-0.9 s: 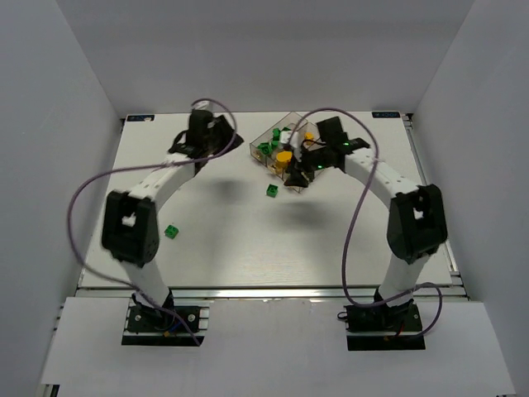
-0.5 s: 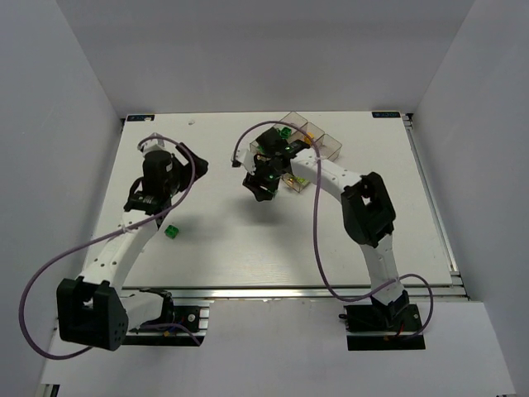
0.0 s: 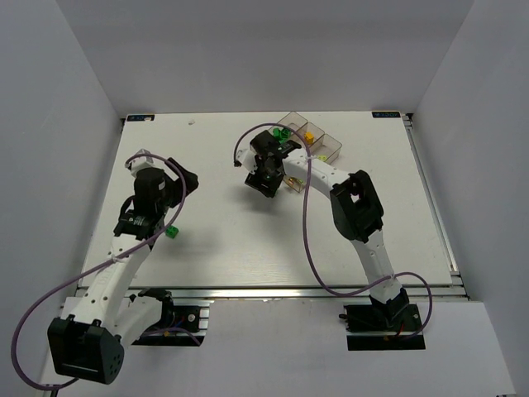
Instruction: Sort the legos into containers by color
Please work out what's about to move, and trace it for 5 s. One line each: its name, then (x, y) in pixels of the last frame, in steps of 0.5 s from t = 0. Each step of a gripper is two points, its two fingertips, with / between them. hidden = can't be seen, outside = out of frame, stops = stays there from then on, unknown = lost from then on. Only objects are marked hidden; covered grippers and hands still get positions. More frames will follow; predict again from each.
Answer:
green lego brick: (171, 232) (171, 232) (171, 232) (171, 232) (171, 232) (171, 232) hidden (171, 232) (172, 232) (173, 232) (182, 222)
robot's left gripper: (174, 191)/(194, 176) (169, 199)/(190, 183) (167, 206)/(188, 189) (165, 214)/(186, 196) (166, 217)/(186, 199) (165, 229)/(183, 210) (165, 239)/(182, 220) (162, 238)/(178, 221) (164, 235)/(176, 222) (166, 233)/(173, 225) (169, 230)/(175, 223)
robot's right gripper: (267, 196)/(273, 183) (269, 195)/(273, 185) (266, 195)/(269, 187) (264, 145)/(270, 139) (273, 135)/(280, 131) (267, 139)/(282, 128) (279, 142)/(280, 138) (278, 158)/(279, 154) (279, 156)/(281, 151) stops

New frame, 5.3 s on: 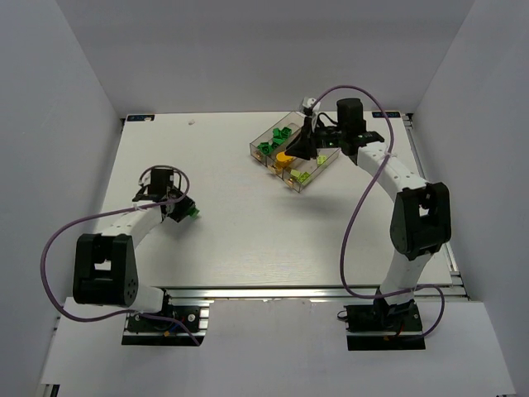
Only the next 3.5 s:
green lego brick: (193, 212) (251, 146) (265, 138) (272, 138) stops
robot's left gripper: (188, 212)/(194, 205) (247, 144)/(252, 140) (266, 129)/(272, 125) (266, 130)/(277, 122) (243, 136)/(263, 129) (217, 161)/(239, 156) (216, 162)/(238, 157) (213, 163)/(236, 157)
robot's right gripper: (285, 152)/(286, 148) (301, 148)/(303, 145) (306, 159)/(308, 155) (309, 159)/(311, 155) (313, 165)/(329, 150) (325, 164)/(346, 153) (329, 169)/(351, 159) (328, 173)/(350, 164)

